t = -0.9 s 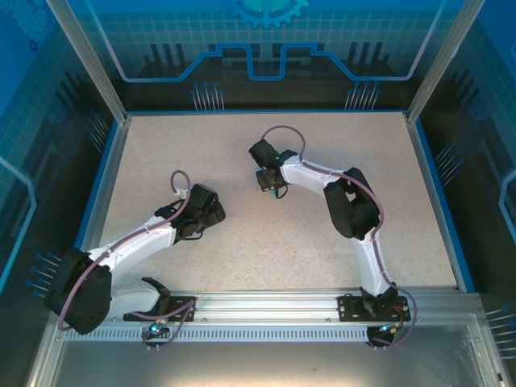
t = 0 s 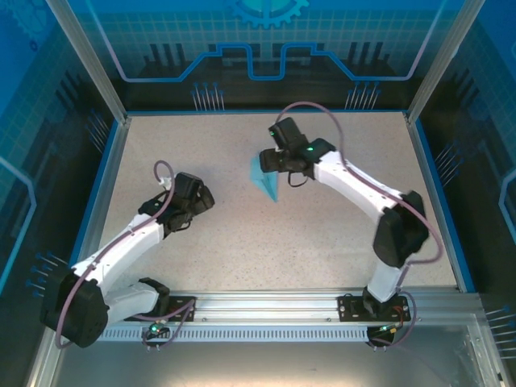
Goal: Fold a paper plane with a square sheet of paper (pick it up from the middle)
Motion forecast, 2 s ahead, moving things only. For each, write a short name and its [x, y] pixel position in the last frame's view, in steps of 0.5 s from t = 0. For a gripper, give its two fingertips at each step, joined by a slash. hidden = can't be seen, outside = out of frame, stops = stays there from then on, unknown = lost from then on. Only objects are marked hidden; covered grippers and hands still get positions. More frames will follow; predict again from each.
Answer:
robot's left gripper: [179, 209]/[204, 197] [152, 197]/[179, 184] [153, 194]/[181, 187] [163, 184]/[190, 182] [165, 186]/[191, 183]
robot's right gripper: [267, 162]/[283, 160] [347, 169]/[379, 176] [357, 190]/[386, 195] [342, 180]/[371, 181] [338, 178]/[366, 177]

